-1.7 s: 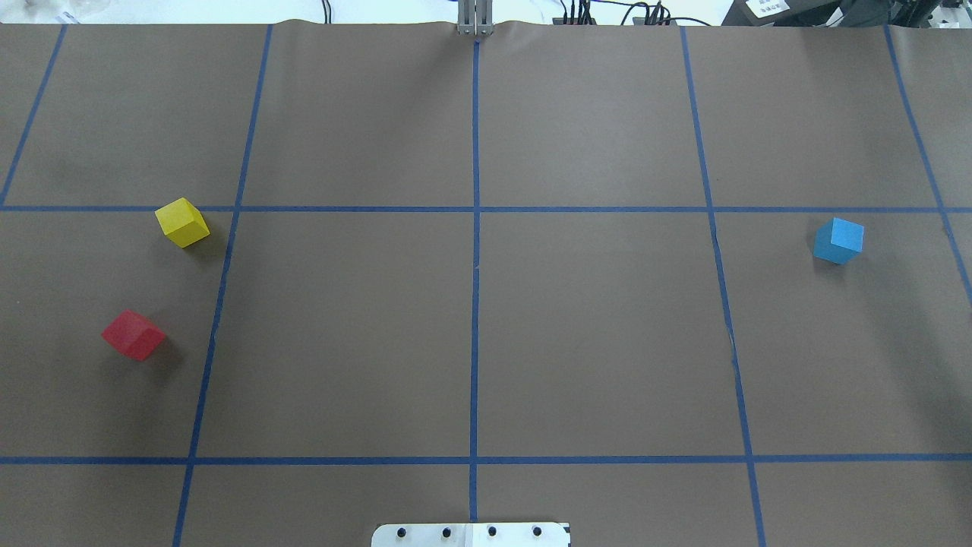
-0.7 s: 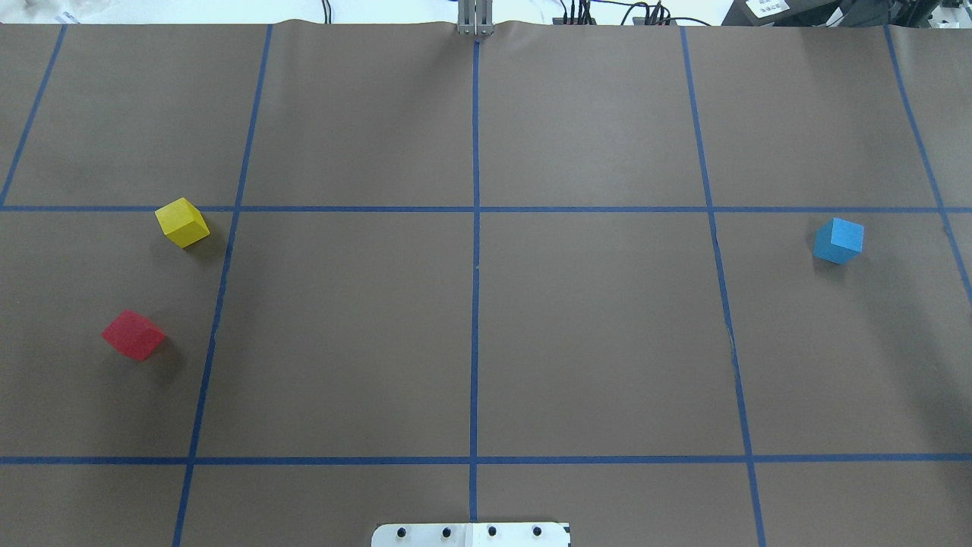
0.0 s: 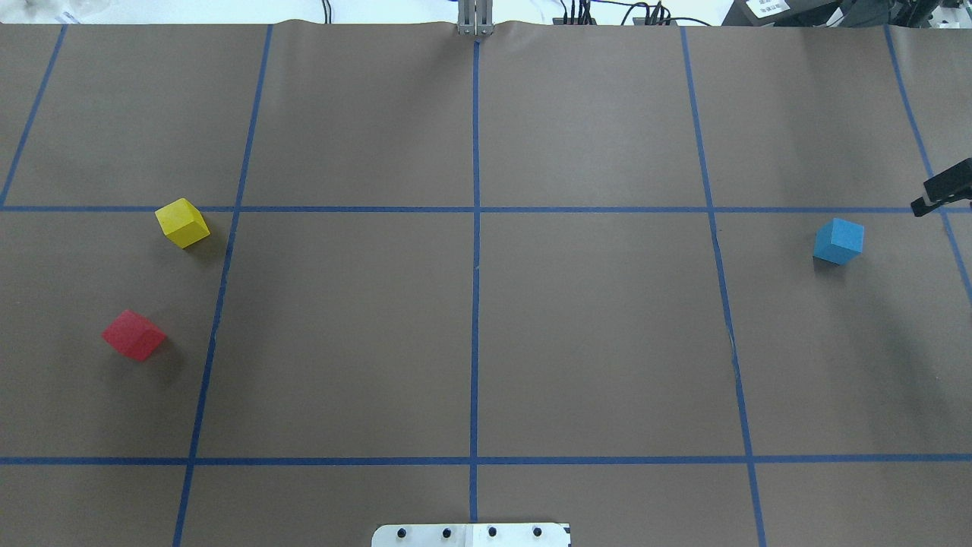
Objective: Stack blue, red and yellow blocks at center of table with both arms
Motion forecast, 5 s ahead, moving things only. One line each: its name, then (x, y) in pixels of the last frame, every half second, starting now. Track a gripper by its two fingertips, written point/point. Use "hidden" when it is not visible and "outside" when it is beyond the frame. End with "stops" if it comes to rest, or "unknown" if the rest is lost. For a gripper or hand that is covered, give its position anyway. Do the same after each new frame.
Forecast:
blue block: (838, 240) (838, 240) (838, 240) (838, 240) (838, 240) (838, 240) (841, 228) (814, 194) (713, 162) (578, 172) (476, 208)
robot's right gripper: (918, 212)/outside (853, 227)/(909, 228) (822, 230)/(876, 231) (819, 237)/(873, 238) (824, 243)/(878, 244) (815, 236)/(869, 238) (819, 234)/(856, 236) (824, 183)/(855, 185) (679, 156)/(712, 153) (526, 167)/(560, 166) (463, 219)/(495, 218)

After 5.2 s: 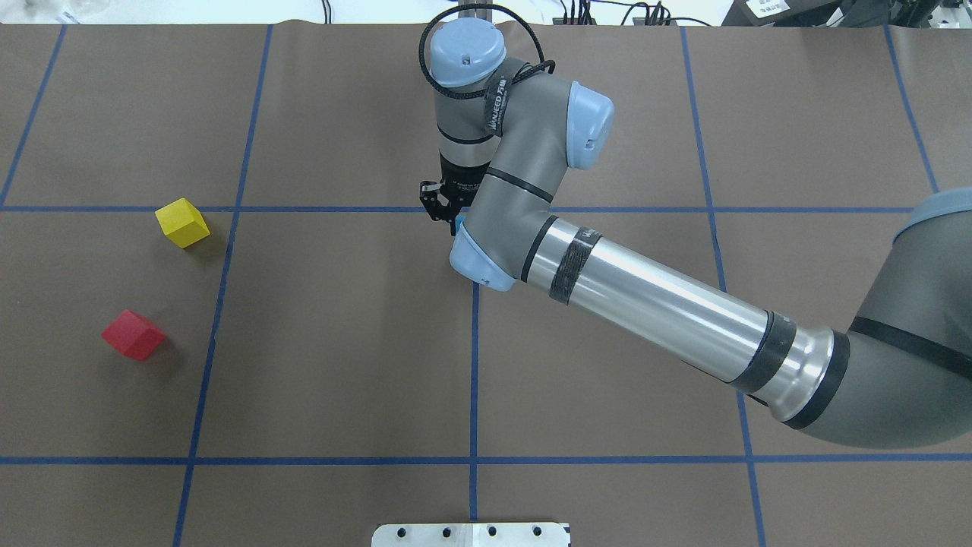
robot's left gripper: outside outside outside outside (41, 227)/(106, 227) (123, 269)/(176, 285) (125, 281)/(174, 307) (112, 291)/(159, 319) (114, 302)/(159, 329) (119, 317)/(163, 344) (117, 327)/(160, 353)
robot's right gripper: (458, 230)/(489, 229) (461, 235)/(492, 234) (450, 235)/(504, 234) (463, 180)/(522, 183) (564, 141)/(624, 146) (608, 145)/(668, 148) (612, 154)/(671, 156) (612, 167)/(670, 168) stops

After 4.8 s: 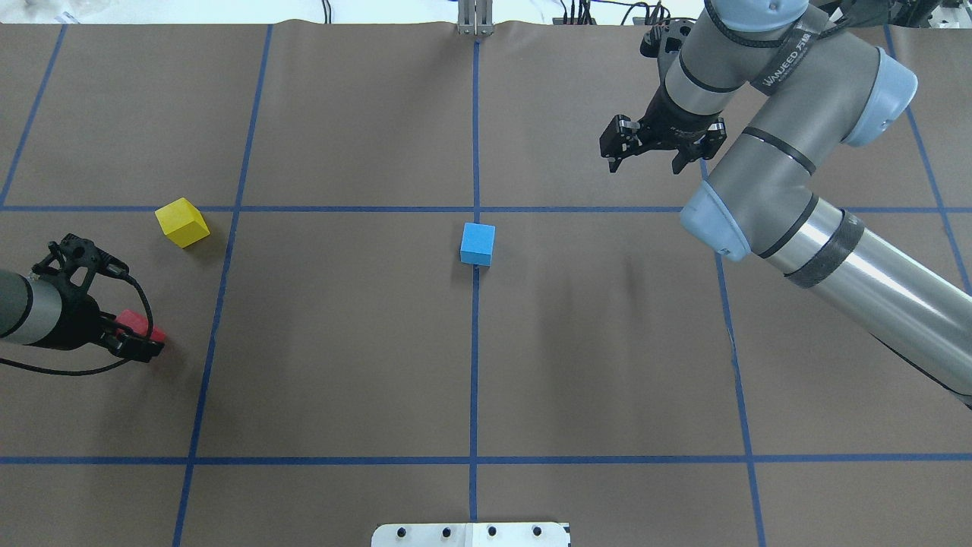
red block: (134, 334) (136, 336) (135, 337) (138, 332) (286, 279) (422, 237) (474, 240) (476, 237) stops
robot's left gripper: (118, 325)/(161, 351) (118, 330)/(158, 354) (128, 335)/(153, 349) (117, 332)/(147, 343) (238, 261)/(279, 265) (421, 238)/(461, 238) (462, 244)/(498, 246) (464, 237)/(498, 240) stops
robot's right gripper: (614, 167)/(672, 169) (614, 167)/(671, 169) (616, 164)/(674, 165) (633, 152)/(692, 156) (654, 142)/(713, 144) (706, 135)/(765, 134) (736, 133)/(794, 132) stops

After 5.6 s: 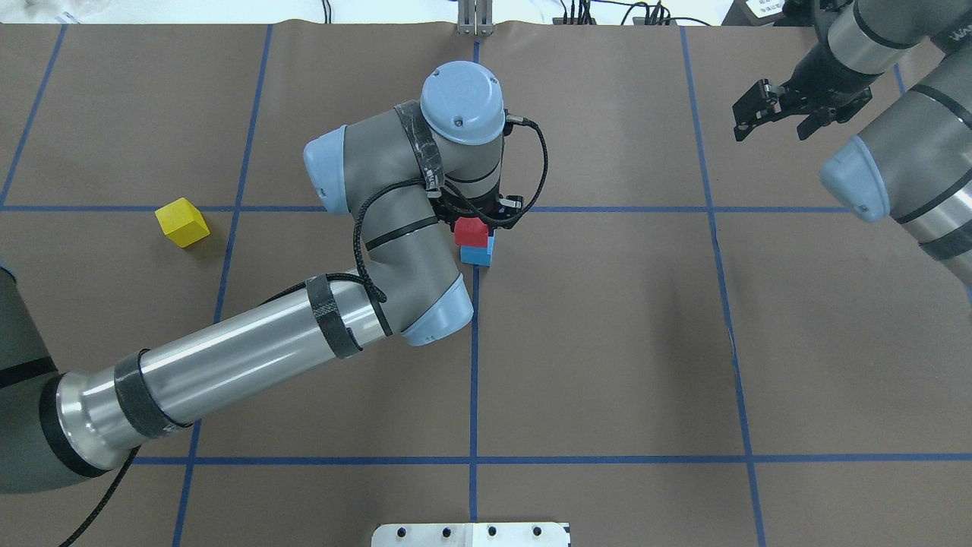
robot's left gripper: (459, 229)/(492, 233) (464, 228)/(496, 232) (465, 227)/(498, 231) (464, 226)/(496, 230) (462, 227)/(495, 231) (456, 226)/(503, 232) (449, 202)/(509, 207) (328, 160)/(394, 176) (153, 187)/(220, 195) (131, 209)/(193, 203) (130, 210)/(189, 201)

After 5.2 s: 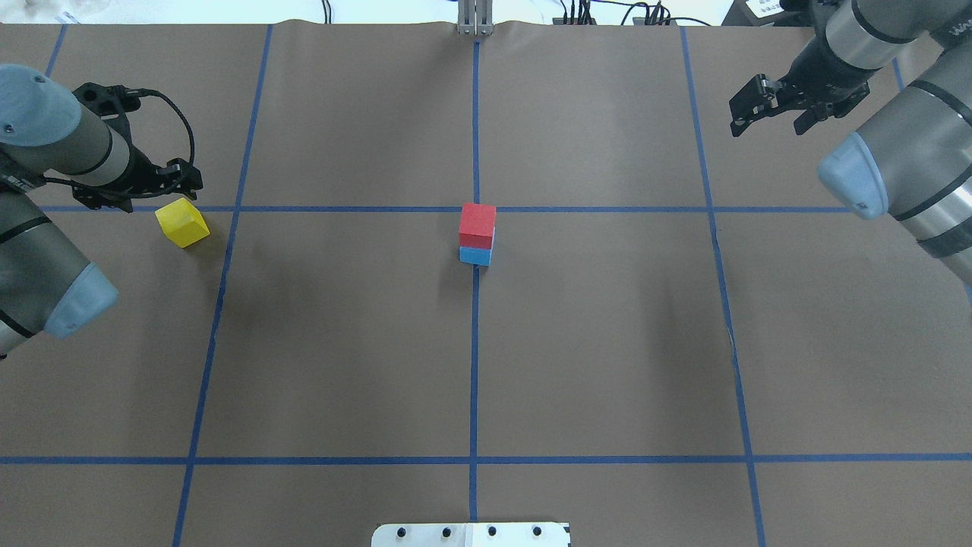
yellow block: (182, 222) (182, 222) (182, 222) (182, 221) (178, 215) (175, 209) (277, 202) (388, 195) (473, 192) (479, 198) (480, 204)
robot's left gripper: (138, 209)/(196, 199) (149, 222)/(207, 213) (150, 227)/(207, 218) (151, 228)/(208, 219) (168, 225)/(204, 219) (158, 207)/(193, 202) (196, 175)/(236, 175) (387, 185)/(426, 182) (458, 194)/(495, 194) (463, 200)/(498, 202) (465, 203)/(500, 206)
robot's right gripper: (735, 132)/(793, 130) (736, 131)/(794, 129) (736, 131)/(795, 129) (736, 129)/(794, 127) (735, 129)/(794, 126) (736, 125)/(795, 123) (743, 122)/(803, 120) (752, 118)/(812, 117) stops

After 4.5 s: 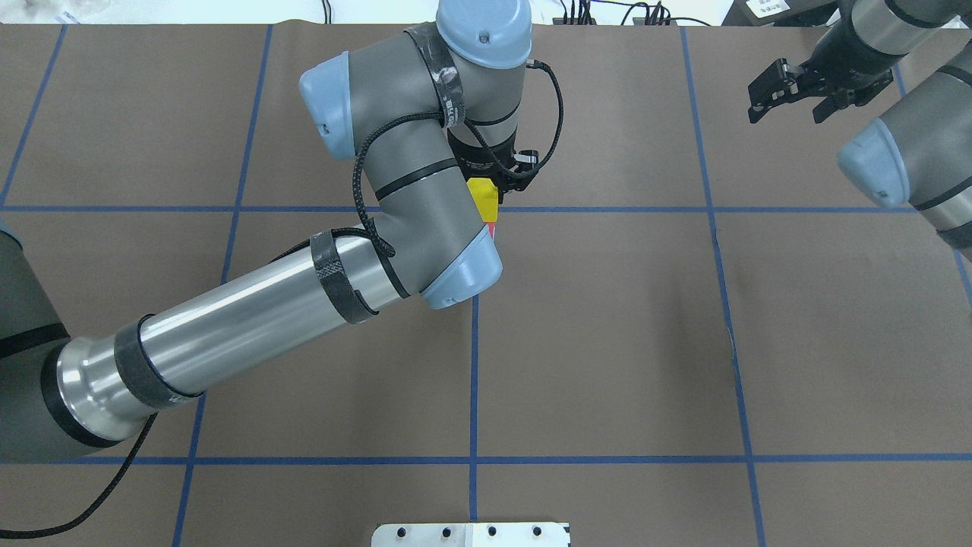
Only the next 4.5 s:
robot's left gripper: (463, 200)/(498, 202) (465, 203)/(500, 206) (466, 209)/(500, 212) (465, 212)/(499, 215) (464, 212)/(498, 215) (463, 211)/(497, 214) (463, 210)/(497, 213) (457, 206)/(509, 211) (449, 183)/(513, 187) (278, 164)/(346, 173)
robot's right gripper: (753, 118)/(812, 117) (754, 118)/(813, 117) (755, 119)/(814, 118) (755, 119)/(815, 119) (757, 120)/(817, 120) (757, 121)/(817, 120) (757, 121)/(817, 120) (757, 120)/(816, 119) (766, 112)/(826, 111) (862, 111)/(922, 105)

